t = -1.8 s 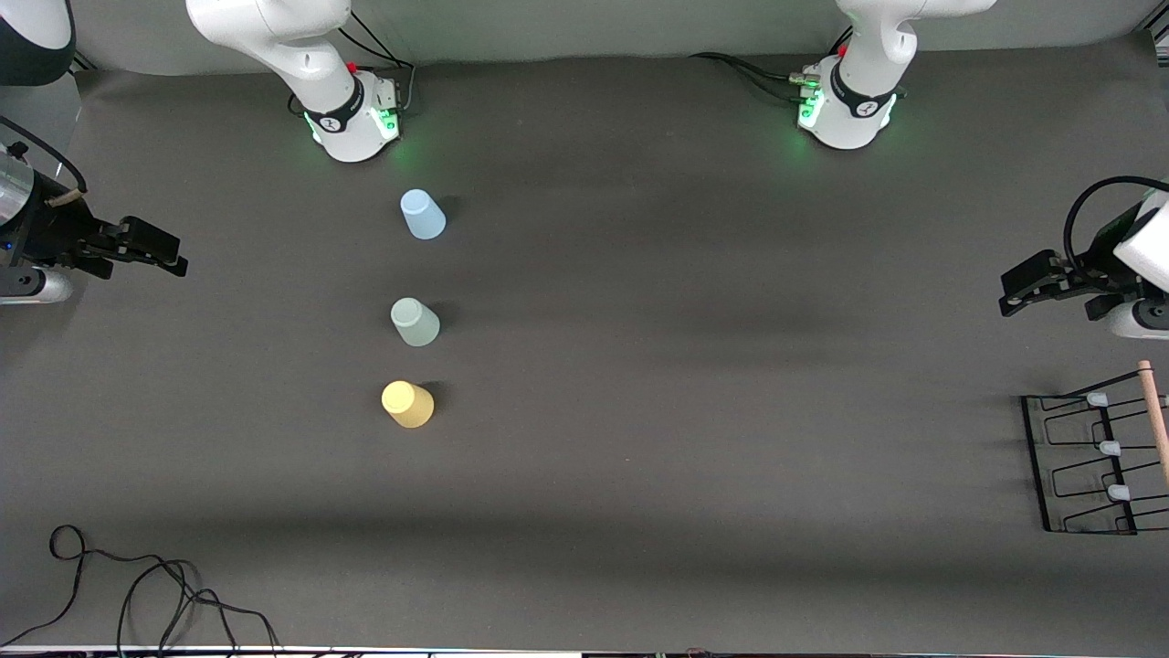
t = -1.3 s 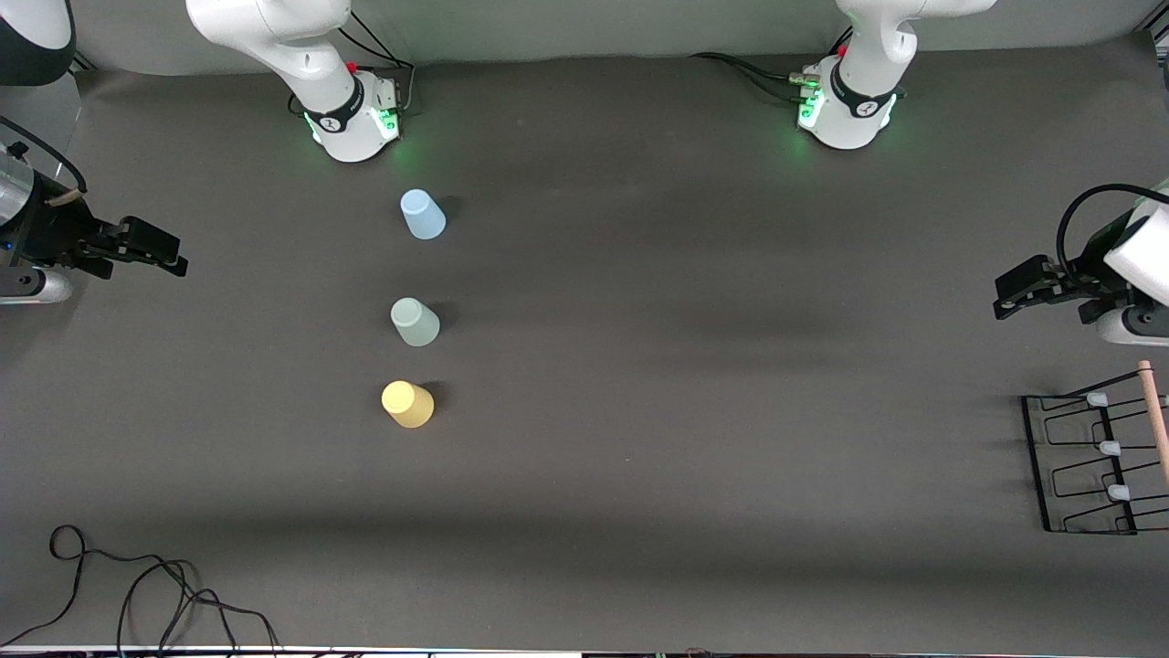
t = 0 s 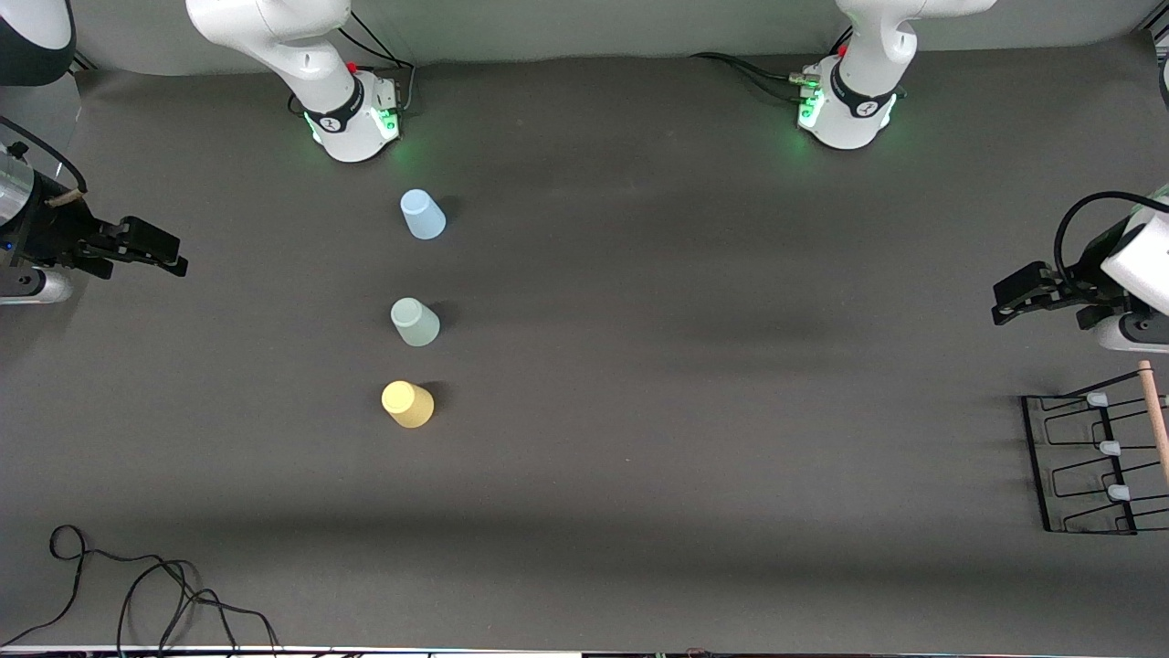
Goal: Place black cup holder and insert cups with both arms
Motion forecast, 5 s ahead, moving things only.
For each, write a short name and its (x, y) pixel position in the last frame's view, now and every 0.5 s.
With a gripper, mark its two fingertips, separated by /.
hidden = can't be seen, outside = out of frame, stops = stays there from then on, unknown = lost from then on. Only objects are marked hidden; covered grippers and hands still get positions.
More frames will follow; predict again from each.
robot's left gripper: (999, 318)/(1079, 322) (998, 321)/(1077, 325) (999, 323)/(1078, 326) (997, 324)/(1076, 328) (998, 324)/(1077, 328) (1033, 341)/(1110, 342) (1089, 392)/(1161, 390) (1141, 427)/outside (1157, 428)/outside (1150, 429)/outside (1155, 433)/(1167, 435)

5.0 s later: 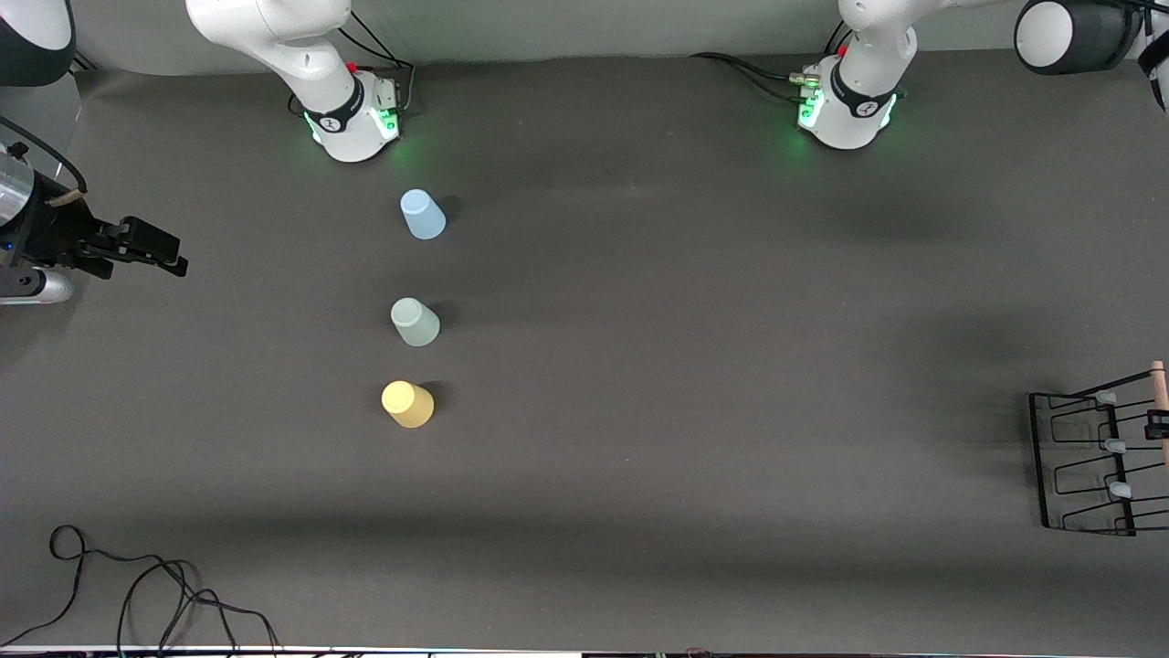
black wire cup holder with wooden handle: (1112, 457) (1103, 429) (1034, 410) (900, 398) (813, 390) (701, 381) (658, 363) (635, 352) stops
robot's left gripper: (1155, 433)/(1167, 435) (1158, 403)/outside (1067, 382)/(1079, 385) (926, 368)/(938, 369) (817, 361)/(828, 361) (692, 351)/(702, 350) (650, 337)/(660, 337) (628, 325)/(638, 325) (623, 321)/(632, 320) (620, 323)/(642, 322) (611, 325)/(667, 322)
robot's right gripper: (114, 272)/(183, 270) (114, 272)/(183, 270) (114, 272)/(183, 270) (114, 272)/(183, 270) (114, 272)/(183, 270) (123, 271)/(188, 269) (214, 300)/(271, 301) (322, 288)/(373, 293) (348, 304)/(395, 309) (387, 312)/(431, 317) (390, 312)/(432, 316)

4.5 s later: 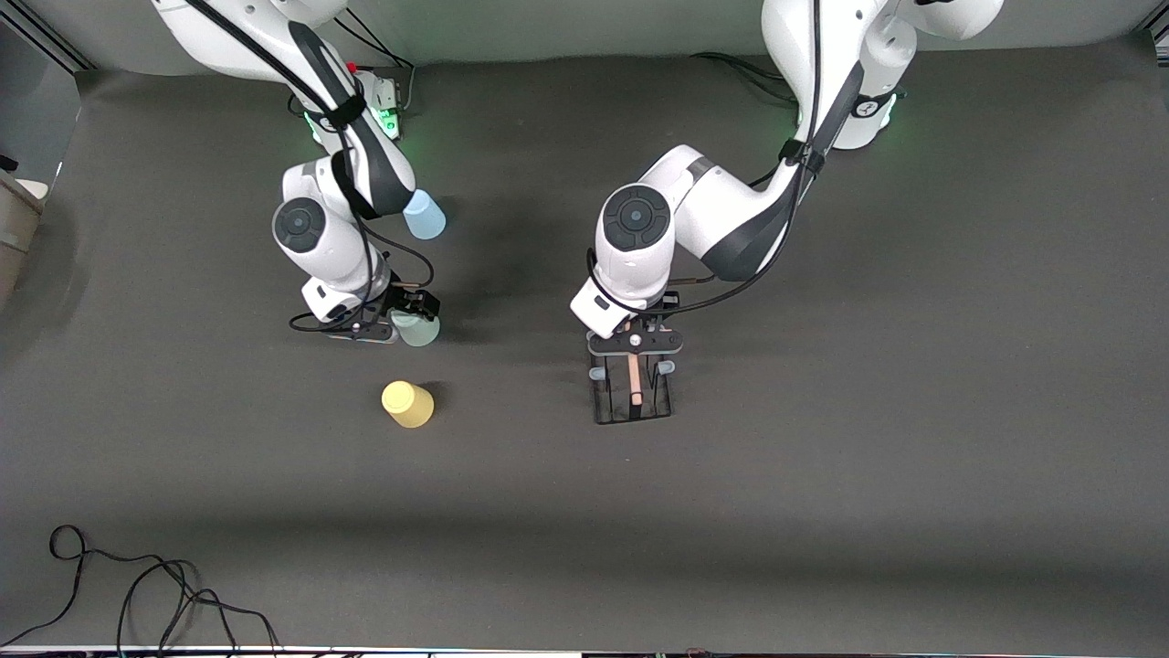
pale green cup: (415, 322) (415, 322) (413, 323) (445, 300) (513, 284) (566, 286) (583, 292) (587, 300) stops
robot's left gripper: (619, 322)/(642, 321) (609, 326)/(664, 323) (697, 339)/(762, 332) (872, 333)/(945, 334) (1020, 296)/(1101, 304) (1022, 282)/(1107, 289) (1018, 274)/(1103, 282) (1012, 289)/(1096, 294) stops
robot's right gripper: (385, 312)/(429, 317) (390, 311)/(432, 316) (397, 315)/(428, 320) (417, 280)/(451, 288) (503, 265)/(538, 277) (552, 266)/(586, 279) (569, 272)/(602, 286) (573, 284)/(605, 298) (573, 284)/(617, 303) (542, 279)/(590, 299) (433, 316)/(488, 329)

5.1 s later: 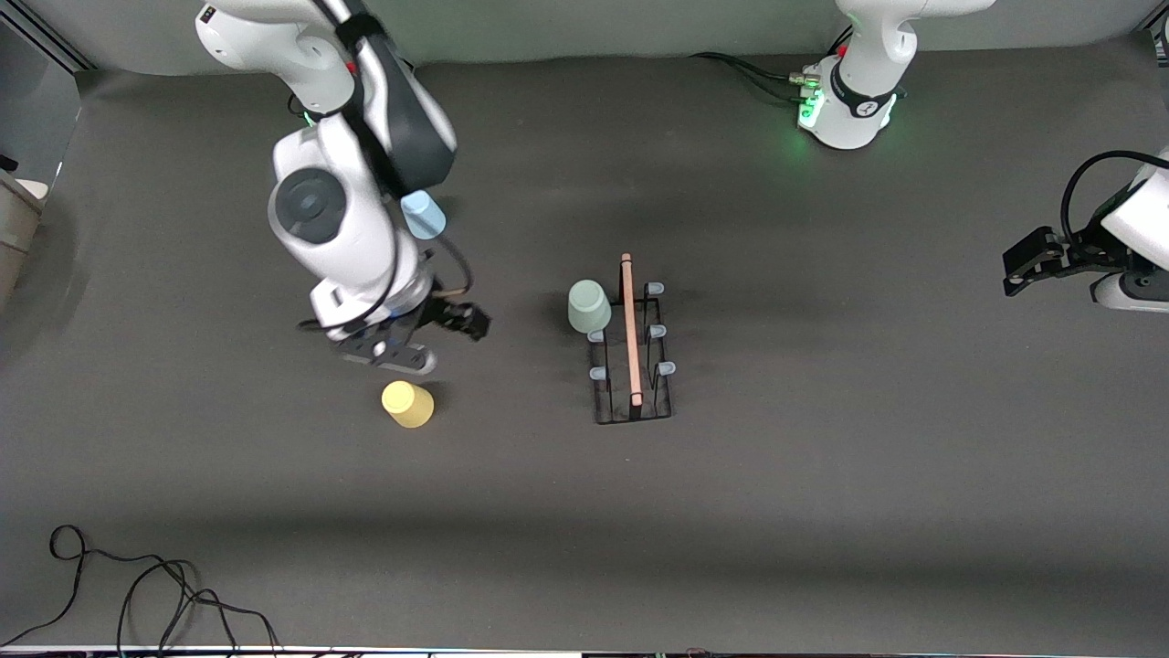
yellow cup: (407, 404) (407, 404) (407, 404) (407, 404) (408, 404) (423, 389) (457, 365) (539, 346) (583, 373) (593, 377) (601, 378)
robot's right gripper: (418, 326)/(473, 336) (349, 376)/(402, 383) (364, 401)/(412, 408) (371, 401)/(419, 408) (384, 401)/(418, 406) (384, 385)/(417, 389) (430, 357)/(465, 366) (515, 330)/(550, 344) (563, 359)/(596, 375) (575, 360)/(608, 375) (570, 360)/(612, 379)

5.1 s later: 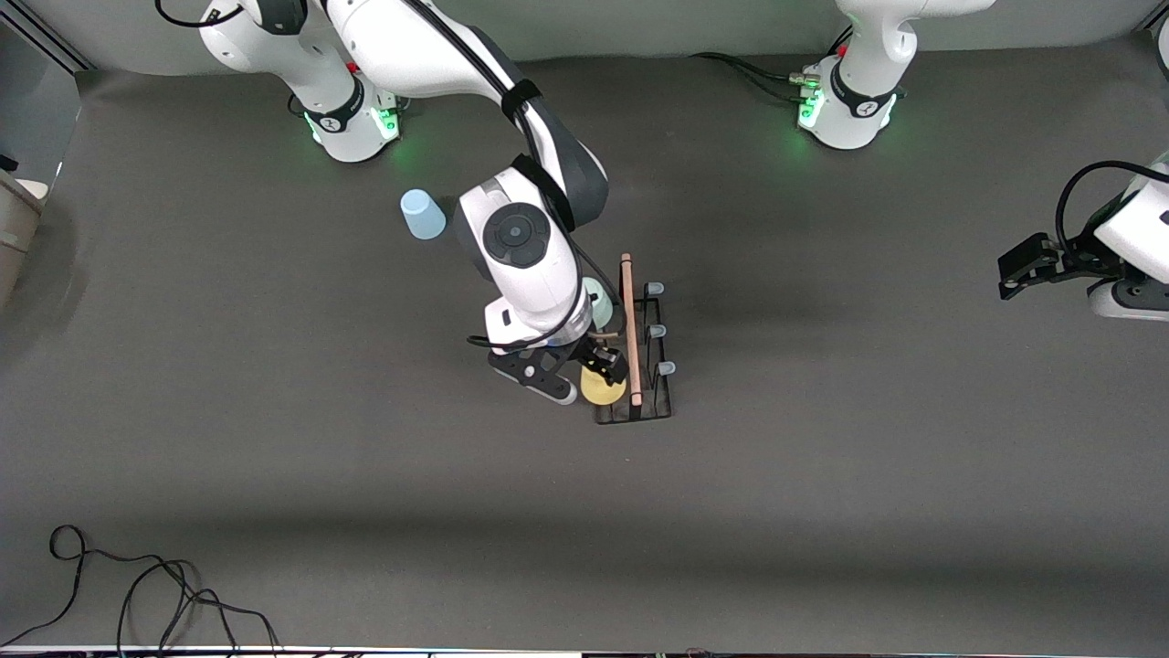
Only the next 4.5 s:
robot's right gripper: (563, 358)/(610, 380) (468, 323)/(521, 345) (262, 255)/(325, 266) (115, 236)/(183, 241) (123, 269)/(193, 273) (128, 287)/(198, 289) (127, 281)/(195, 280) stops

